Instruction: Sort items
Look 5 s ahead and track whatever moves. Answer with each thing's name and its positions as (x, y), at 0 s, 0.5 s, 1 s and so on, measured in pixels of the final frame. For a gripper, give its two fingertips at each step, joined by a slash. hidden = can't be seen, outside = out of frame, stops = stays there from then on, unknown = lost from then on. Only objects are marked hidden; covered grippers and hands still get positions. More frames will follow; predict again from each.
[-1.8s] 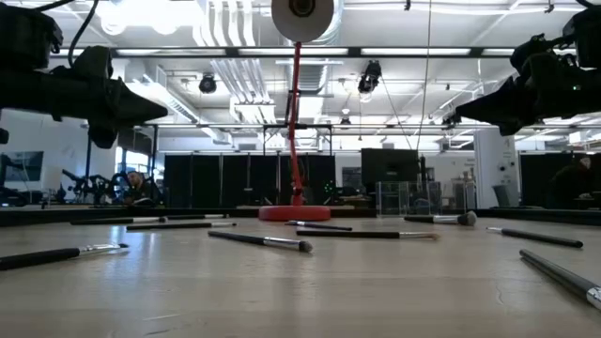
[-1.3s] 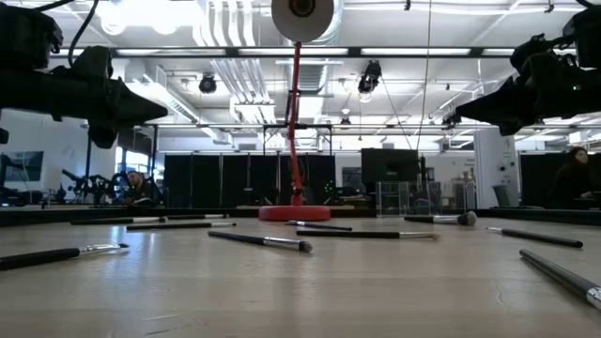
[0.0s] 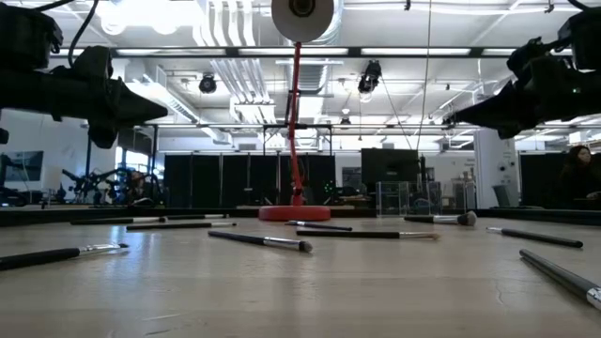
robot's right gripper: (456, 118)/(456, 118) (455, 116)/(455, 116) (453, 103)/(453, 103) (453, 99)/(453, 99) (447, 132)/(447, 132) (445, 139)/(445, 139) (446, 123)/(446, 123) (443, 121)/(444, 127) (469, 154)/(472, 157) (479, 185)/(489, 187) (486, 194)/(502, 198)

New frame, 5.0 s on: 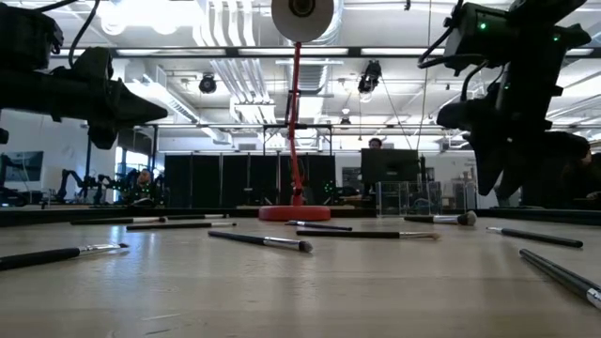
thin black makeup brush: (535, 237) (535, 237) (535, 237) (533, 235) (517, 222) (458, 174) (420, 148) (413, 152) (412, 168) (416, 187) (415, 192)
robot's right gripper: (486, 194)/(502, 198) (487, 214)/(505, 219) (484, 230)/(500, 232) (480, 232)/(484, 232) (453, 211)/(453, 211) (425, 144)/(425, 144) (390, 115)/(390, 115) (393, 128)/(393, 128) (400, 152)/(400, 152) (405, 167)/(405, 167) (408, 170)/(412, 170)

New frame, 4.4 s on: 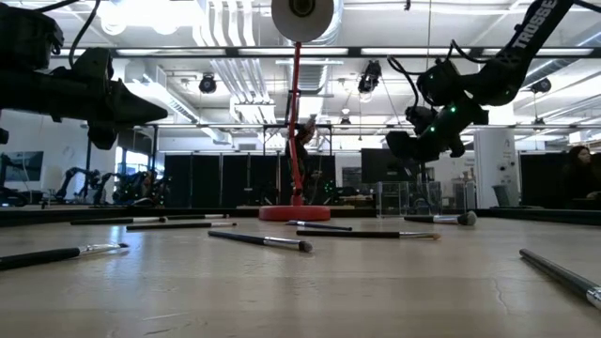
robot's left gripper: (162, 124)/(162, 124) (162, 124)/(162, 124) (162, 124)/(162, 124) (163, 124)/(163, 124) (163, 122)/(163, 122) (163, 120)/(163, 120) (168, 91)/(168, 91) (180, 124)/(180, 124) (189, 159)/(189, 159) (213, 197)/(213, 197) (227, 224)/(232, 223)
robot's right gripper: (404, 166)/(404, 166) (408, 172)/(411, 171) (407, 154)/(407, 154) (408, 133)/(408, 133) (402, 128)/(402, 128) (402, 128)/(402, 128) (402, 128)/(402, 128) (400, 125)/(400, 125) (402, 132)/(402, 132) (405, 143)/(405, 143) (405, 143)/(405, 143)

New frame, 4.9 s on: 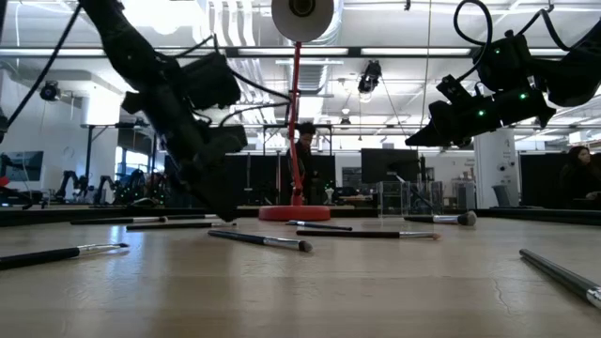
thin black makeup brush: (180, 226) (176, 224) (194, 205) (249, 161) (294, 125) (302, 122) (316, 118) (339, 113) (362, 107) (379, 135) (396, 163)
robot's left gripper: (227, 218)/(232, 217) (225, 230)/(226, 230) (240, 176)/(240, 176) (265, 114)/(265, 114) (314, 85)/(314, 85) (321, 76)/(321, 76) (322, 75)/(322, 75) (320, 66)/(320, 65) (268, 71)/(268, 67) (257, 76)/(258, 74) (258, 81)/(259, 78)
robot's right gripper: (405, 143)/(405, 143) (403, 142)/(403, 142) (401, 142)/(401, 142) (397, 131)/(397, 131) (374, 97)/(373, 101) (322, 95)/(324, 107) (300, 99)/(302, 106) (309, 102)/(309, 102) (355, 100)/(355, 100) (408, 129)/(409, 129) (405, 165)/(405, 165)

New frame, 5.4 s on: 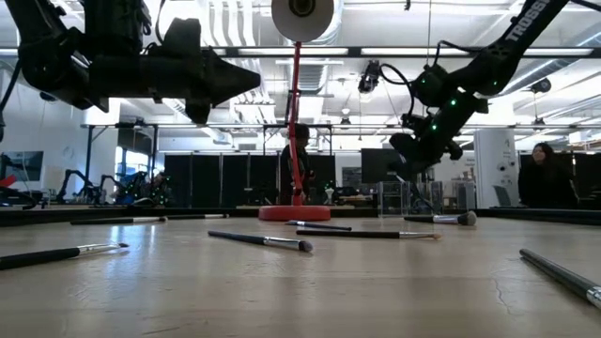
robot's left gripper: (258, 82)/(259, 79) (258, 82)/(259, 79) (258, 84)/(259, 82) (259, 86)/(259, 84) (266, 100)/(267, 98) (254, 140)/(255, 139) (193, 150)/(193, 149) (129, 171)/(129, 166) (120, 211)/(124, 206) (118, 220)/(124, 219) (114, 242)/(122, 240)
robot's right gripper: (405, 175)/(405, 175) (406, 182)/(408, 182) (410, 174)/(414, 174) (406, 136)/(406, 136) (403, 131)/(403, 131) (410, 135)/(410, 135) stops

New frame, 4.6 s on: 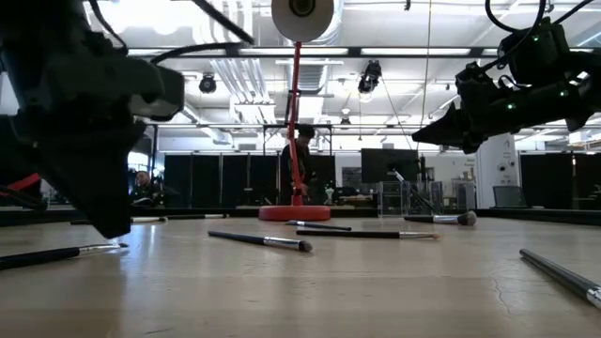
black makeup brush with silver ferrule: (54, 255) (53, 255) (47, 256) (43, 257) (45, 257) (43, 257) (28, 255) (28, 240) (115, 194) (221, 144) (270, 122)
robot's left gripper: (113, 229)/(120, 228) (113, 242)/(121, 241) (106, 253)/(107, 254) (150, 189)/(150, 189) (118, 205)/(124, 199) (97, 232)/(106, 228) (91, 246)/(96, 246) (99, 236)/(99, 236) (218, 150)/(218, 150) (289, 56)/(289, 56) (291, 41)/(291, 41)
robot's right gripper: (411, 138)/(411, 138) (412, 139)/(412, 139) (412, 139)/(412, 139) (412, 139)/(412, 139) (412, 139)/(412, 139) (412, 139)/(412, 139) (412, 139)/(412, 139) (412, 139)/(412, 139) (412, 140)/(412, 140) (411, 134)/(411, 134) (409, 104)/(409, 105)

